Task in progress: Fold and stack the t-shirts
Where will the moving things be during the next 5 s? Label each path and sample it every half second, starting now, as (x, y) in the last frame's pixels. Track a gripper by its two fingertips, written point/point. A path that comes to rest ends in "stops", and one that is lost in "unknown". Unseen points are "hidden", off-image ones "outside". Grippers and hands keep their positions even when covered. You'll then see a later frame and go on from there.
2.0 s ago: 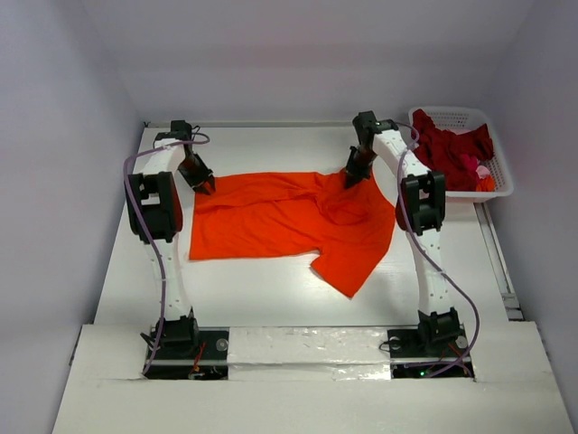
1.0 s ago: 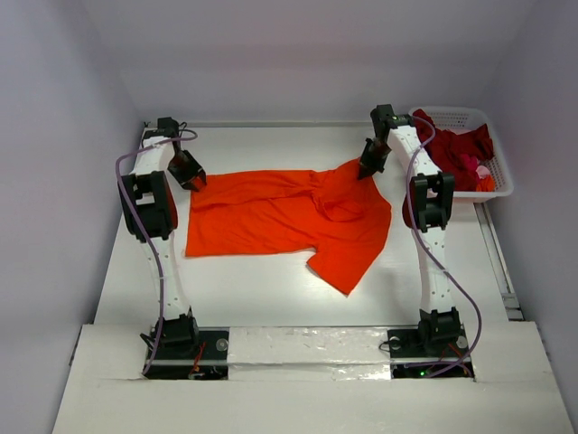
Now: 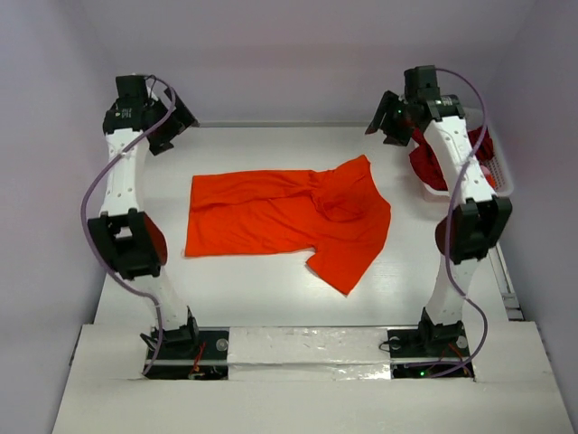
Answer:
robot's left gripper: (174, 145)/(200, 124) (181, 184)/(208, 165) (165, 241)/(188, 222) (179, 256)/(192, 241) (175, 258)/(188, 242) (177, 259)/(188, 245) (184, 258)/(193, 245) (186, 256)/(192, 247) (188, 255)/(190, 252) stops
robot's right gripper: (366, 133)/(383, 142) (352, 171)/(369, 177) (348, 207)/(365, 211) (346, 208)/(363, 211) (346, 208)/(362, 212) (346, 208)/(362, 212) (345, 209)/(361, 213) (345, 209)/(360, 212) (344, 209)/(360, 212) (344, 227)/(359, 230) (338, 271)/(354, 272)

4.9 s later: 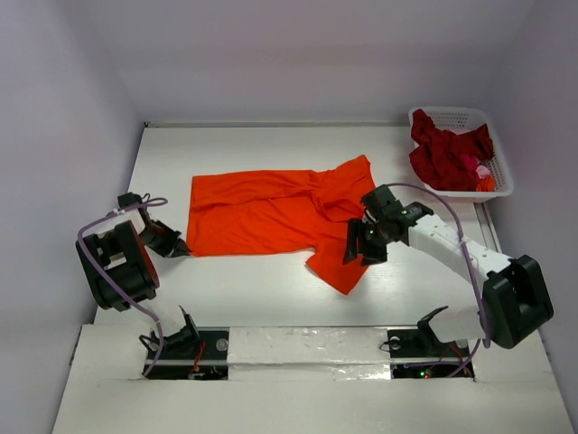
orange t-shirt: (295, 218) (295, 218) (295, 218) (295, 218) (295, 218) (294, 215) (294, 213) (294, 212) (294, 210) (294, 206) (294, 203)
robot's left gripper: (188, 253)/(189, 251) (187, 250)/(188, 249) (187, 250)/(188, 248) (187, 250)/(188, 248) (187, 250)/(188, 248) (186, 249)/(187, 247) (185, 241)/(186, 240) (184, 238)/(185, 237) (183, 233)/(184, 231) (182, 225)/(183, 224) (179, 214)/(180, 212)
robot's right gripper: (343, 262)/(359, 264) (335, 287)/(351, 288) (338, 291)/(353, 290) (345, 291)/(347, 291) (344, 288)/(344, 288) (338, 271)/(338, 271) (349, 263)/(349, 263) (359, 250)/(359, 250) (360, 242)/(360, 242) (361, 228)/(361, 228) (361, 219)/(361, 219)

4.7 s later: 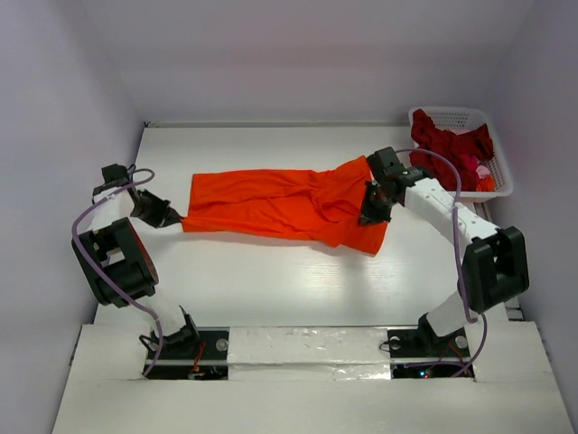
robot's left gripper: (181, 220)/(182, 218) (180, 215)/(181, 213) (179, 208)/(180, 206) (181, 207)/(182, 205) (189, 196)/(189, 195) (190, 193)/(191, 192) (191, 195)/(192, 194) (190, 194)/(191, 193) (189, 191)/(190, 189) (182, 195)/(192, 176) (186, 177)/(188, 174)
robot's right gripper: (362, 224)/(362, 224) (361, 215)/(361, 215) (365, 208)/(365, 208) (369, 198)/(369, 198) (365, 193)/(365, 193) (367, 187)/(367, 187) (368, 182)/(368, 182) (367, 182)/(367, 182) (364, 186)/(364, 186) (356, 178)/(370, 182) (364, 166)/(367, 167)

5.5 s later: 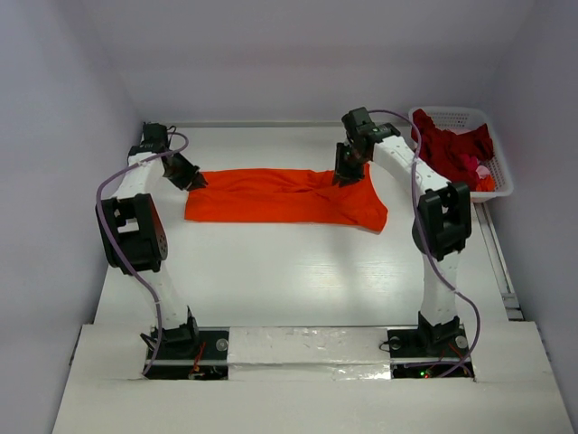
robot's left gripper: (205, 186)/(207, 183) (205, 186)/(207, 183) (204, 186)/(207, 183) (204, 186)/(207, 184) (204, 186)/(207, 183) (204, 186)/(206, 183) (204, 182)/(206, 179) (206, 186)/(208, 184) (218, 191)/(219, 190) (216, 206)/(217, 205) (216, 206)/(217, 205)
robot's right gripper: (333, 184)/(339, 185) (334, 190)/(339, 191) (334, 197)/(340, 199) (332, 196)/(338, 197) (333, 194)/(333, 194) (326, 173)/(326, 173) (322, 181)/(331, 183) (344, 164)/(344, 164) (345, 191)/(345, 191) (334, 195)/(334, 195) (329, 185)/(329, 185)

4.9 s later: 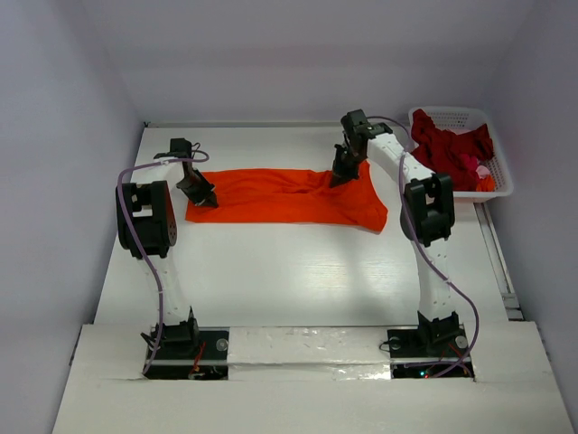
orange t-shirt: (294, 196) (293, 195) (293, 194) (296, 199) (295, 212) (295, 248) (299, 266) (302, 269) stops
robot's left gripper: (216, 206)/(217, 205) (215, 200)/(217, 199) (216, 200)/(217, 199) (227, 214)/(228, 213) (248, 249)/(249, 248) (255, 301)/(257, 301) (274, 331)/(276, 332) (290, 332)/(292, 332) (285, 285)/(287, 285) (313, 219)/(315, 219) (297, 241)/(303, 242)
robot's right gripper: (330, 187)/(330, 187) (327, 187)/(327, 187) (328, 191)/(328, 191) (329, 166)/(329, 166) (334, 160)/(334, 160) (339, 158)/(339, 158) (343, 167)/(343, 167) (345, 166)/(345, 166) (346, 166)/(346, 166) (355, 165)/(355, 165) (358, 166)/(358, 166)

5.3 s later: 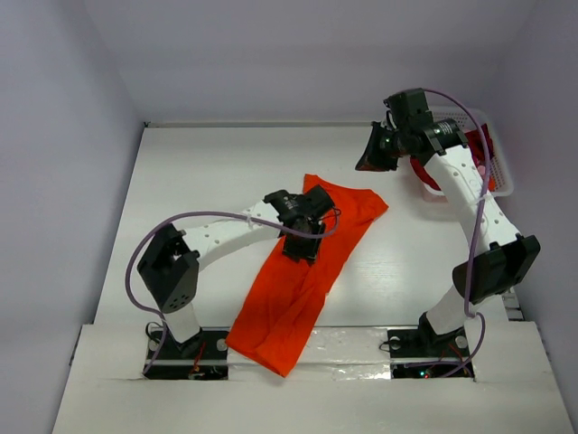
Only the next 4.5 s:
robot's left gripper: (300, 261)/(311, 264) (309, 276)/(318, 280) (311, 285)/(320, 289) (312, 288)/(315, 289) (308, 287)/(310, 288) (307, 275)/(309, 276) (298, 270)/(301, 271) (304, 271)/(306, 272) (314, 285)/(316, 286) (296, 291)/(297, 291)

